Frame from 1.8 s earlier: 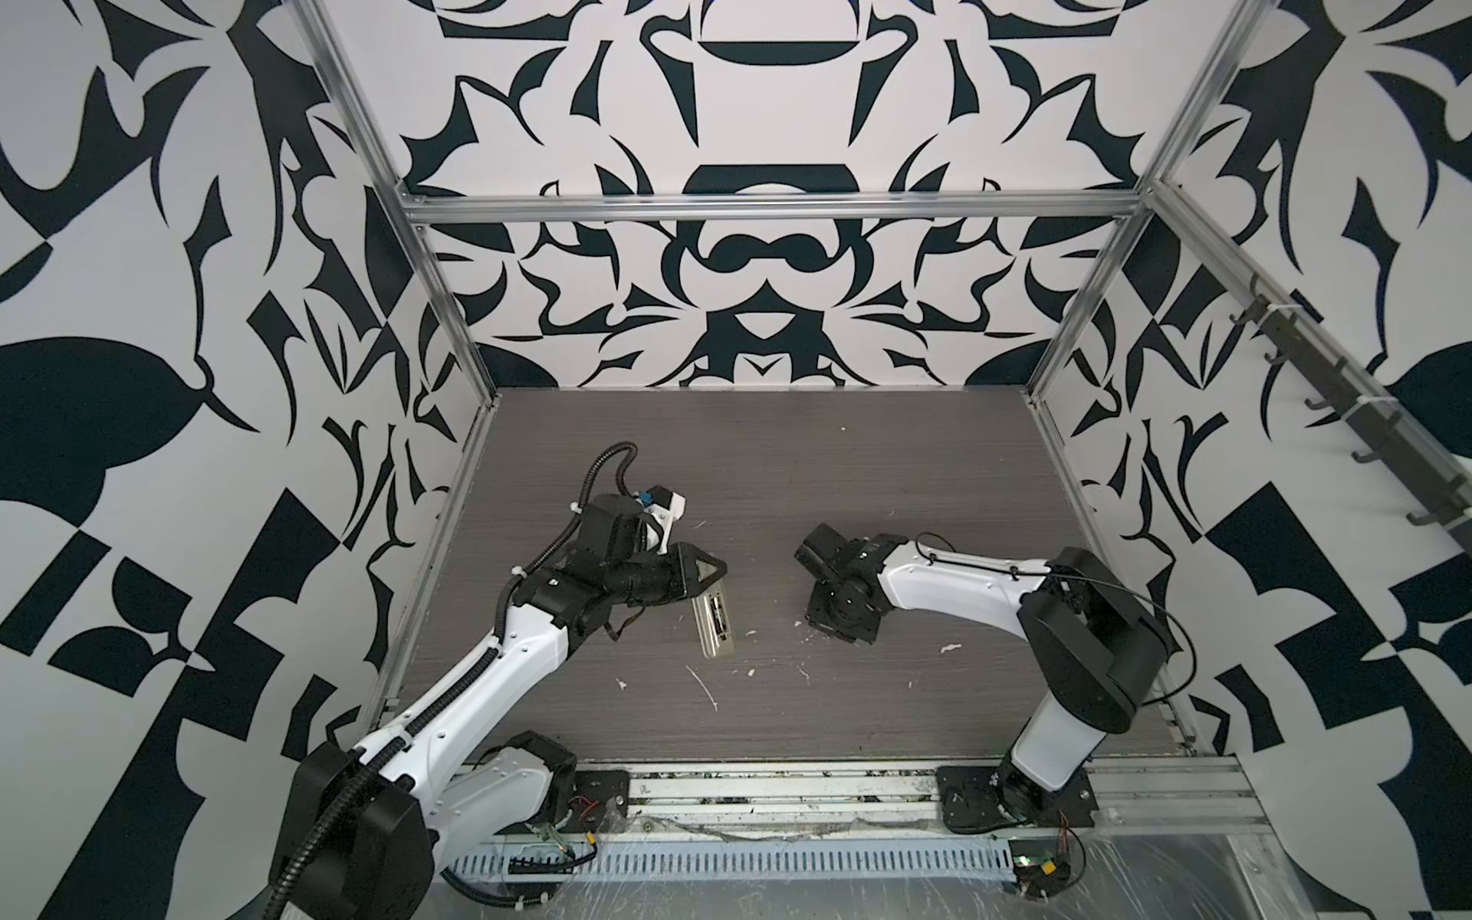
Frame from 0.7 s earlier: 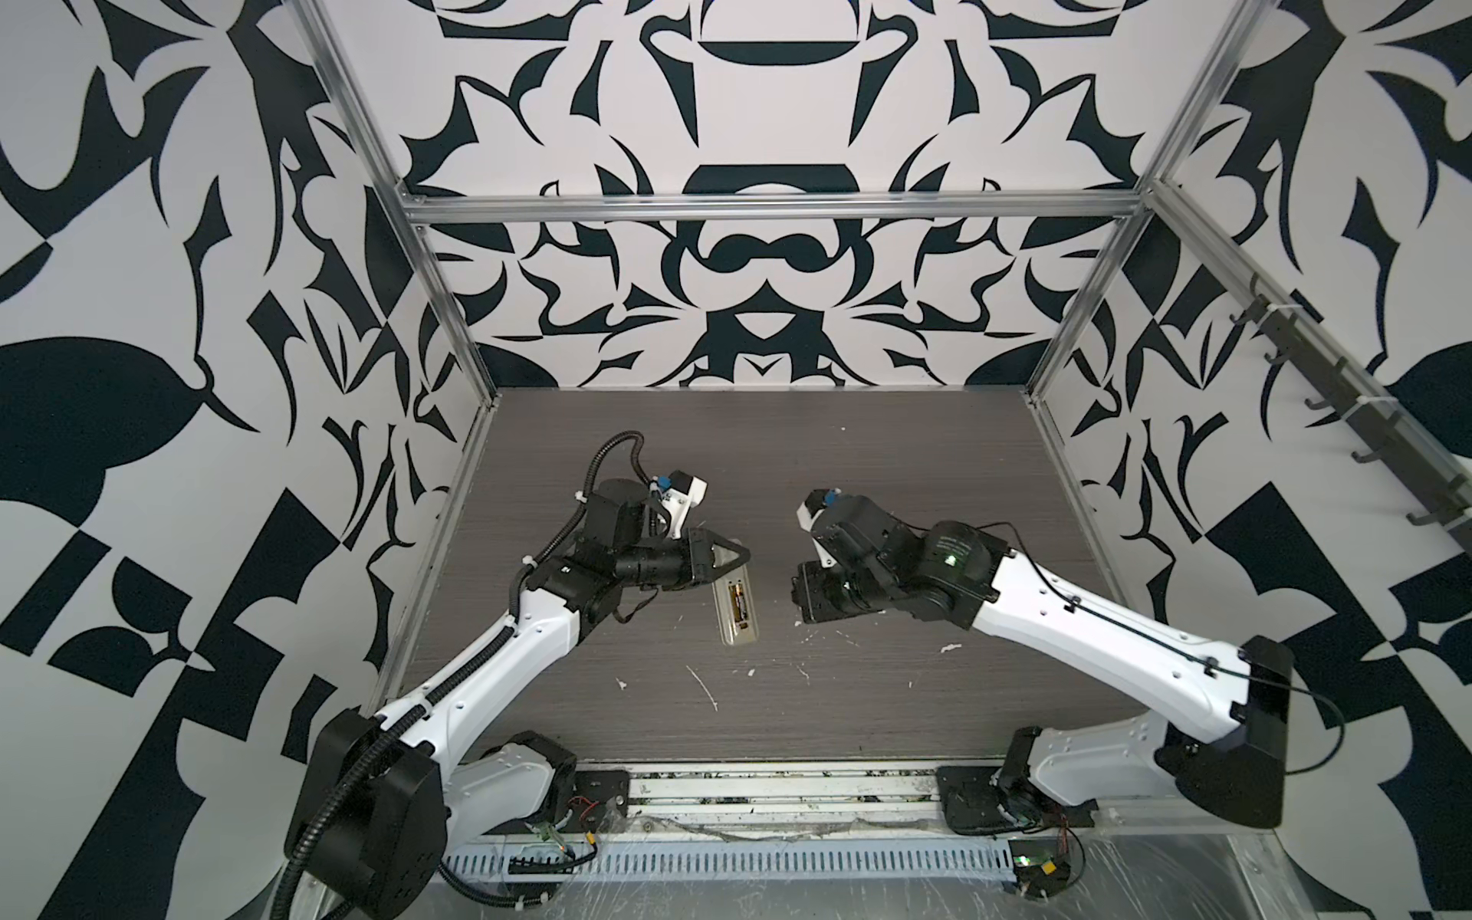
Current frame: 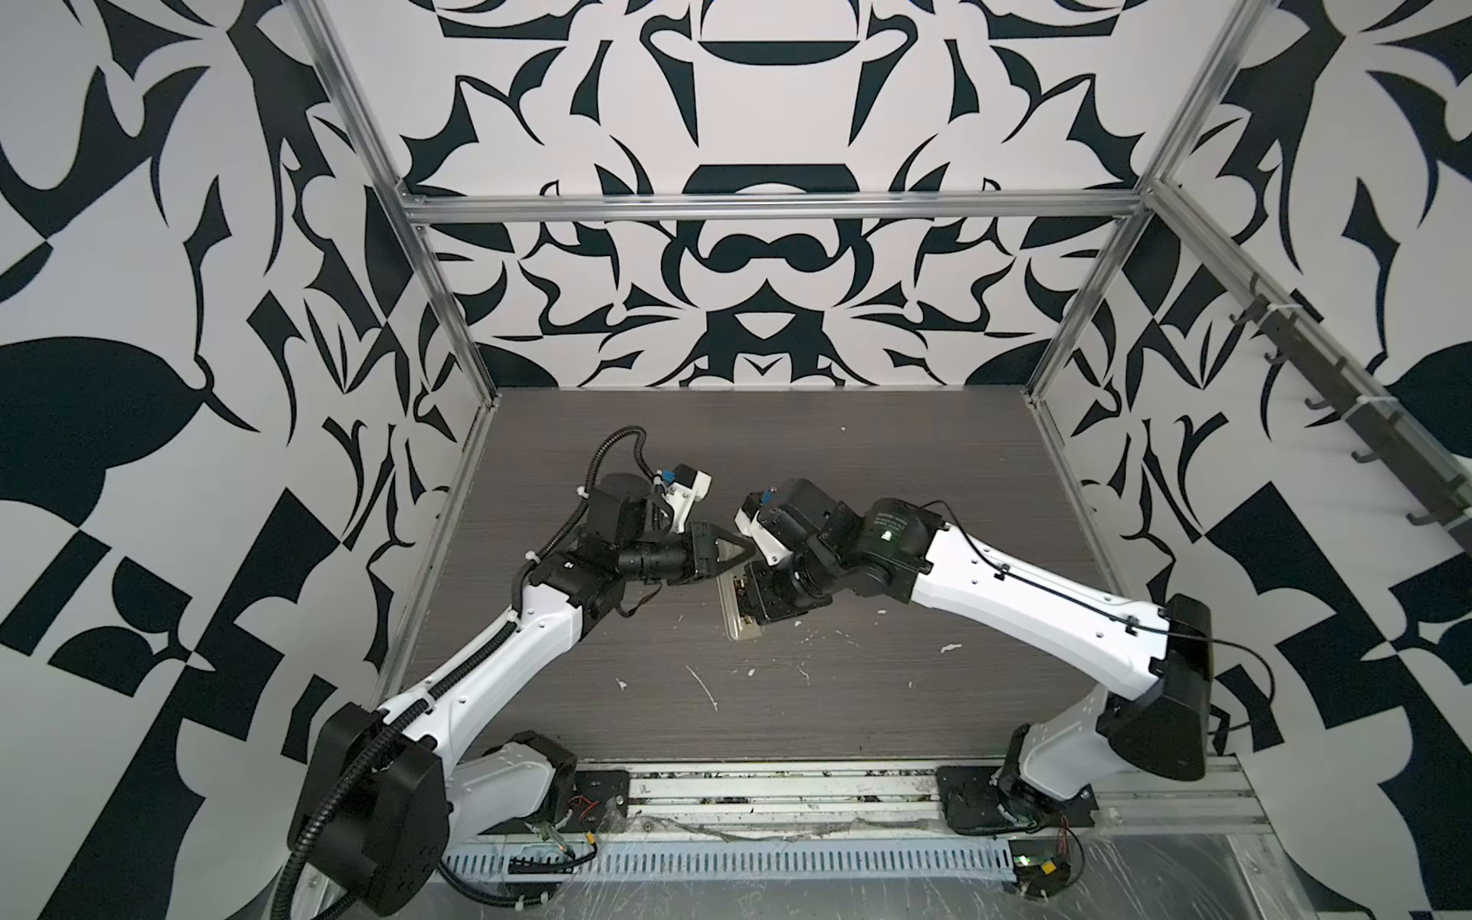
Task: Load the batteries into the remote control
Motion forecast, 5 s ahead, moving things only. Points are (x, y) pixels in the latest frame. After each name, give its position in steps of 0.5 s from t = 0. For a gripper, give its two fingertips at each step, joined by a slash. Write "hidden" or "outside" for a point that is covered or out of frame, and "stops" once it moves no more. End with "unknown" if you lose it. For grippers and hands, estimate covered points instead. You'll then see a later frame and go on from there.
beige remote control: (736, 591) (739, 589) (746, 591) (753, 595) (756, 596) (758, 601) (759, 608) (759, 614) (754, 614) stops
robot's left gripper: (748, 553)/(755, 551) (752, 552)/(760, 549) (758, 554)/(764, 551) (766, 559)/(772, 556) (767, 560)/(772, 557) (771, 564)/(776, 561) (774, 570)/(778, 567) (772, 577)/(777, 573) (768, 573)/(772, 569) stops
robot's right gripper: (742, 607)/(747, 606) (746, 607)/(750, 606) (750, 608)/(756, 607) (753, 613)/(763, 611) (751, 613)/(763, 611) (744, 607)/(765, 602) (747, 599)/(767, 592) (747, 618)/(757, 604) (749, 635)/(753, 620) stops

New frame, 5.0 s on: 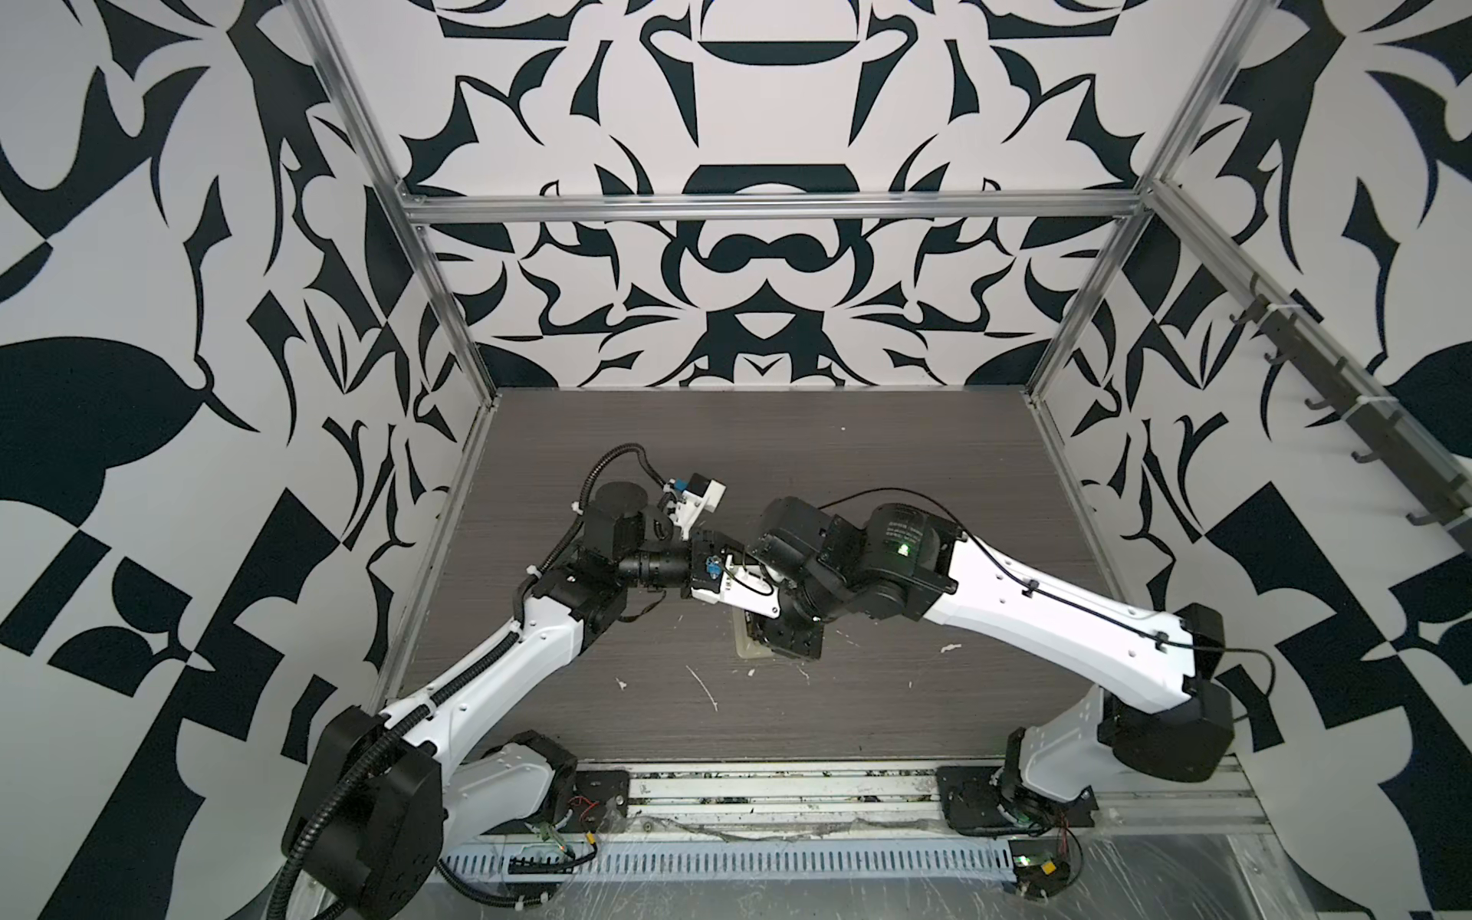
beige remote control: (747, 609) (745, 605) (744, 602) (743, 601) (738, 598) (734, 580) (736, 569) (736, 566) (749, 568) (778, 566) (786, 590)
robot's left gripper: (764, 567)/(768, 563) (762, 564)/(766, 560) (758, 562)/(763, 558) (757, 562)/(761, 558) (750, 564)/(756, 559) (734, 549)/(741, 543) (730, 539)/(737, 533) (730, 539)/(737, 533) (724, 545)/(743, 529) (682, 573)/(719, 543) (649, 599)/(693, 567)
robot's right gripper: (752, 635)/(756, 616) (752, 625)/(754, 615) (747, 613)/(749, 607) (746, 601)/(748, 595) (751, 592)/(775, 558) (723, 603)/(778, 568) (719, 592)/(773, 571) (719, 599)/(747, 588) (732, 597)/(761, 587) (772, 595)/(801, 585) (776, 617)/(804, 605)

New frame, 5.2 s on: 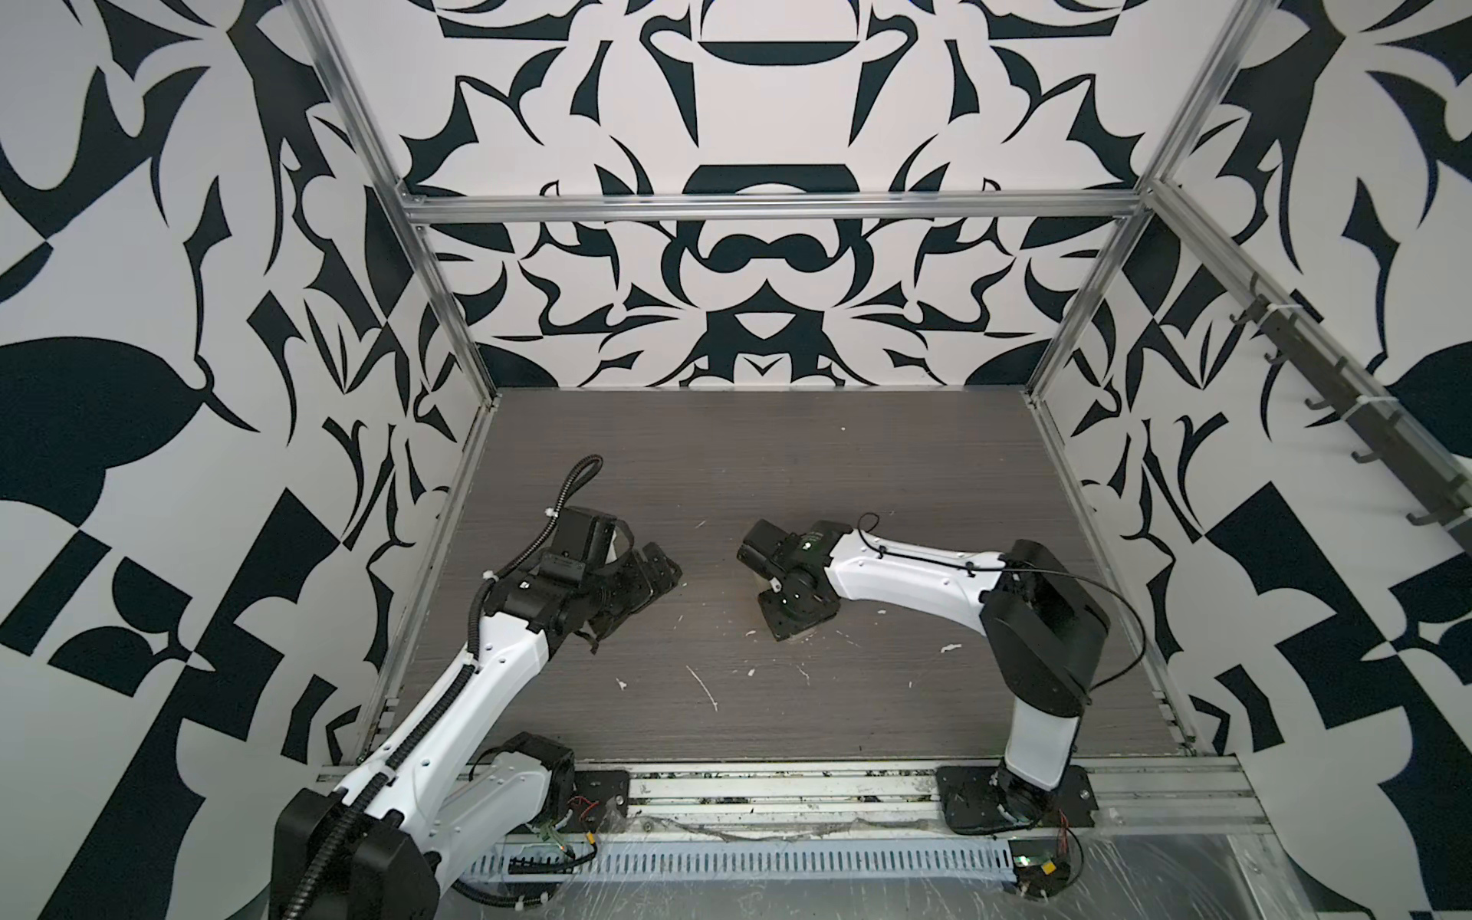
robot's left gripper: (632, 605)/(678, 571) (605, 619)/(653, 581) (571, 628)/(618, 584) (518, 653)/(559, 598) (468, 695)/(487, 627) (452, 723)/(468, 652) (451, 752)/(459, 684) (443, 772)/(444, 705) (438, 762)/(444, 703) (438, 749)/(443, 698) (444, 732)/(448, 689)
robot's right gripper: (778, 627)/(805, 615) (781, 637)/(807, 624) (779, 640)/(809, 625) (771, 632)/(822, 603) (765, 617)/(814, 582) (786, 605)/(834, 573) (797, 600)/(844, 569) (801, 602)/(848, 573) (804, 601)/(850, 572) (811, 596)/(857, 568) (812, 588)/(858, 559)

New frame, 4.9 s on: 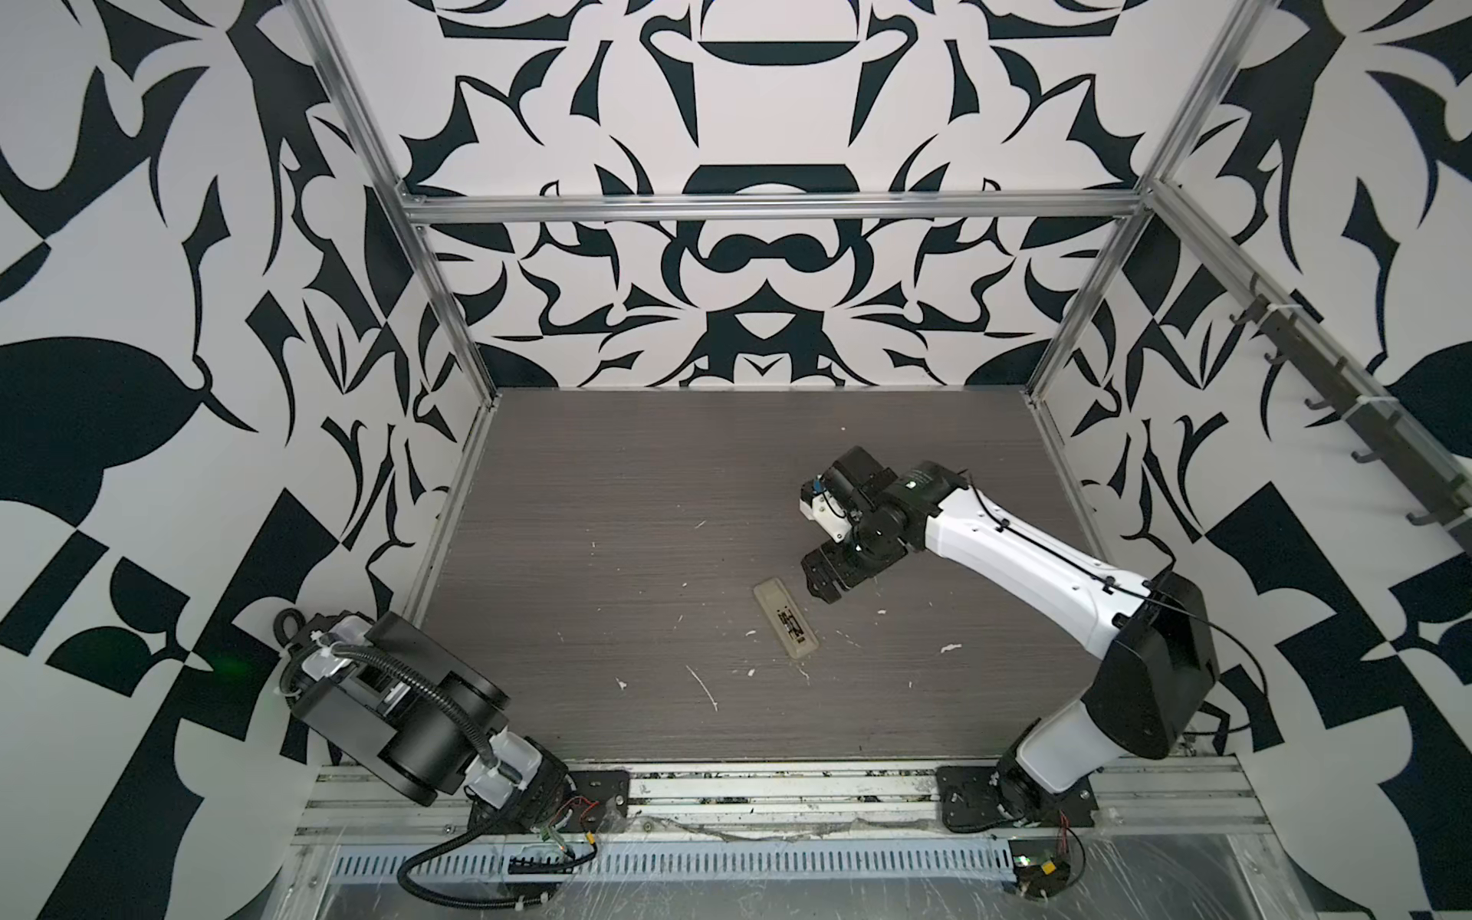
robot's left gripper: (442, 736)/(446, 692) (483, 692)/(495, 652) (611, 631)/(629, 599) (683, 604)/(705, 565) (624, 558)/(655, 523) (645, 591)/(682, 564) (678, 610)/(711, 585) (665, 619)/(696, 590) (594, 619)/(615, 579) stops
robot's right gripper: (812, 590)/(858, 561) (815, 584)/(861, 556) (821, 580)/(868, 551) (827, 584)/(875, 553) (829, 576)/(881, 554) (814, 555)/(870, 549) (818, 554)/(875, 550) (772, 559)/(826, 545) (680, 588)/(723, 559) (682, 614)/(717, 589) (683, 614)/(710, 594)

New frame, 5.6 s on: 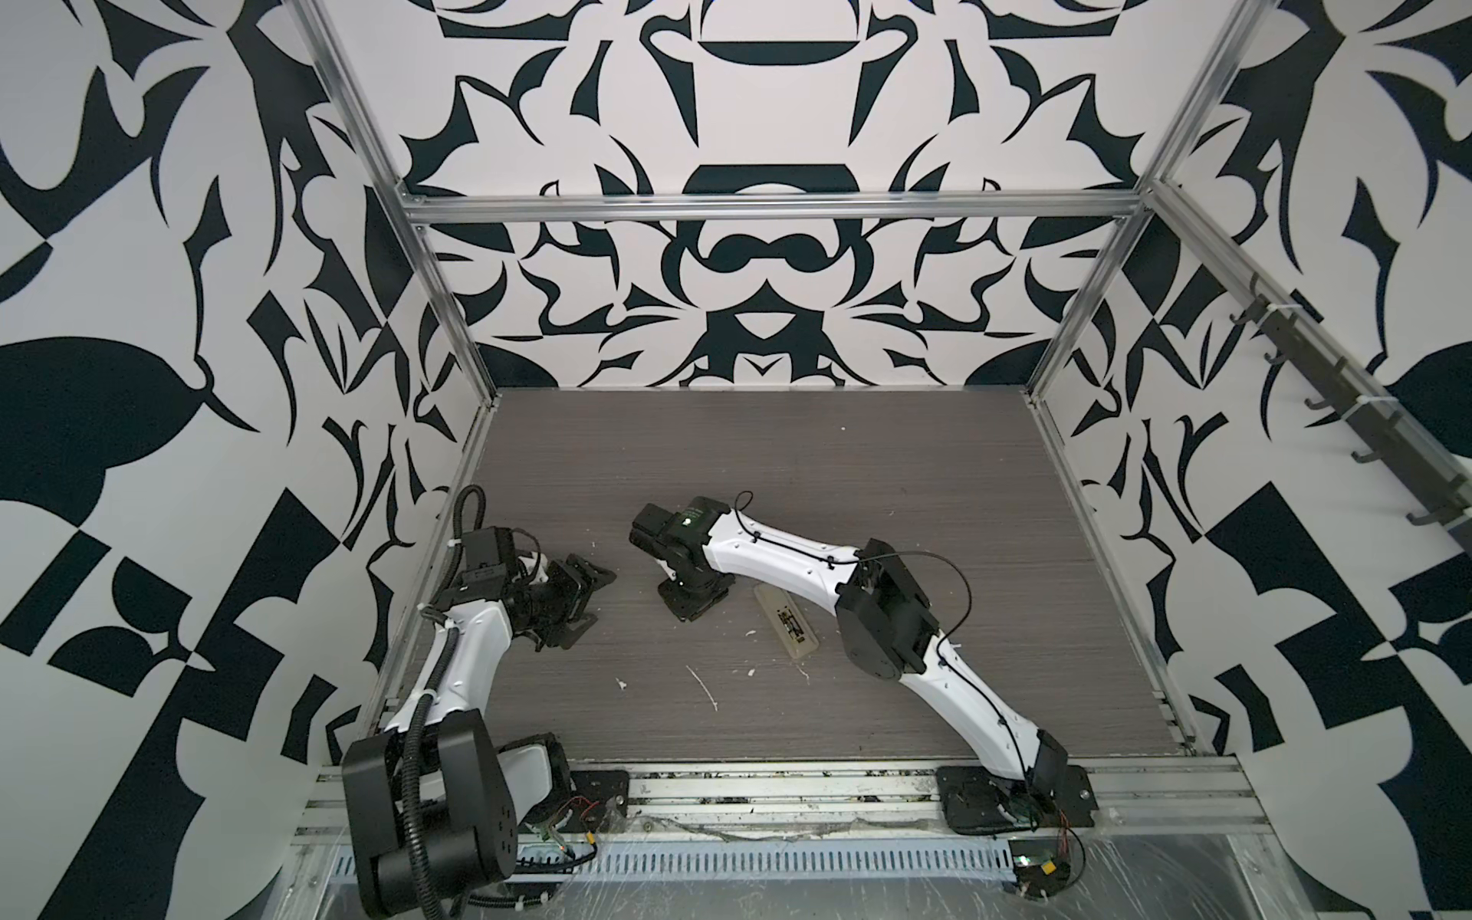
robot's left gripper: (595, 616)/(614, 576) (597, 616)/(615, 576) (620, 609)/(646, 572) (662, 591)/(693, 560) stops
robot's right gripper: (688, 615)/(702, 605) (691, 614)/(702, 606) (753, 619)/(767, 611) (788, 636)/(801, 628) stops

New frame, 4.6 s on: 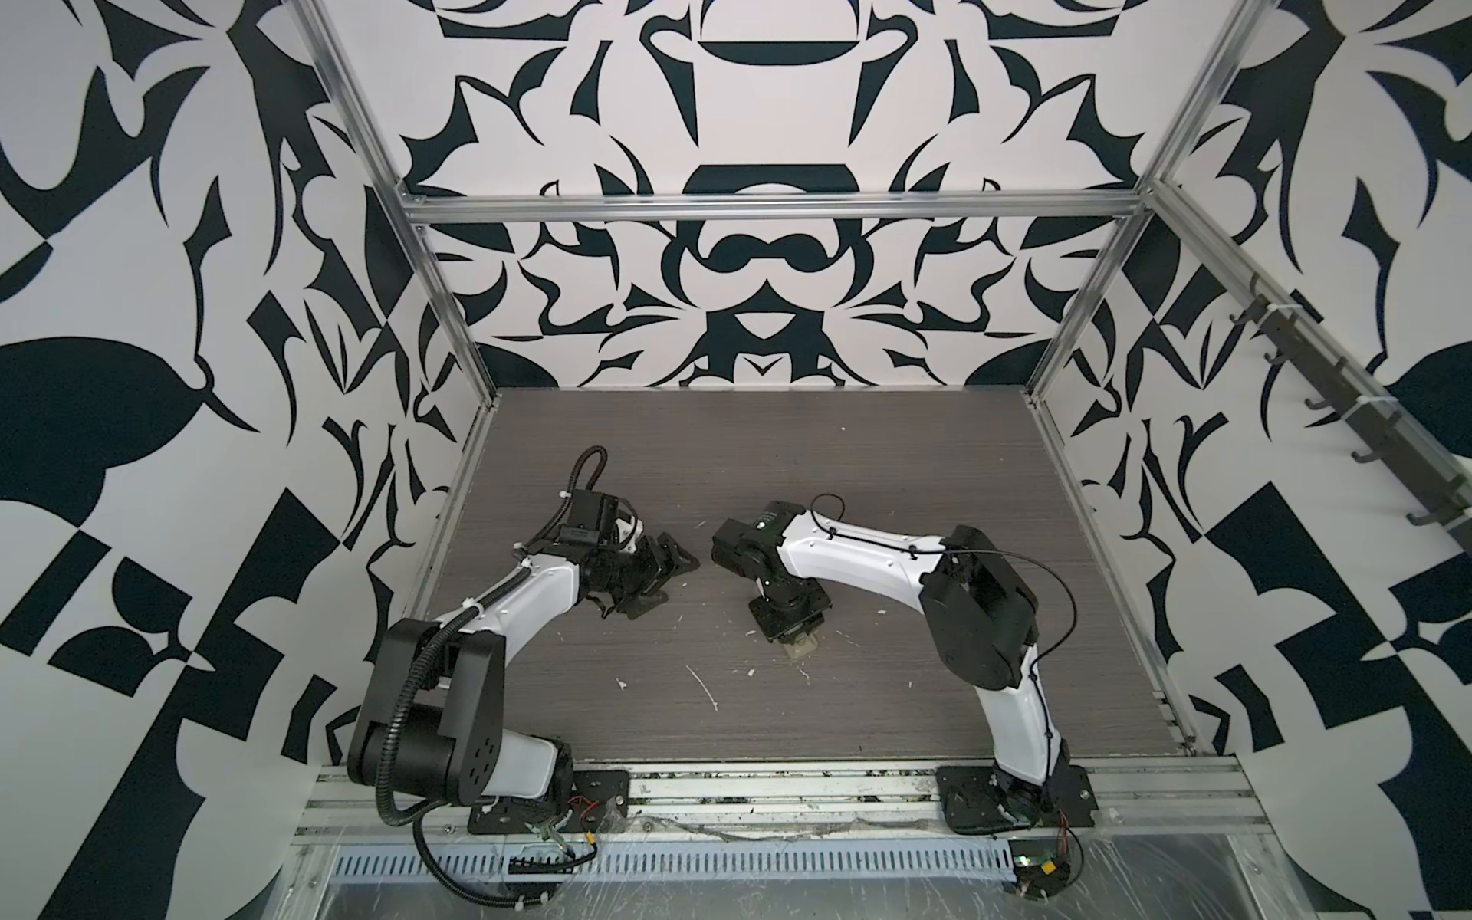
robot's left gripper: (667, 595)/(697, 564) (666, 597)/(697, 566) (666, 597)/(697, 566) (667, 596)/(696, 566) (704, 573)/(726, 555) (743, 550)/(756, 540) (740, 557)/(753, 546) (744, 561)/(757, 551) (747, 561)/(758, 552) (731, 590)/(779, 579) (742, 638)/(790, 652)
robot's right gripper: (793, 640)/(806, 633) (793, 638)/(805, 631) (785, 636)/(805, 625) (771, 626)/(799, 611) (806, 637)/(829, 623) (814, 646)/(833, 636) (800, 649)/(819, 638) (804, 646)/(821, 637) (803, 643)/(819, 634) (791, 622)/(819, 607) (826, 626)/(858, 619)

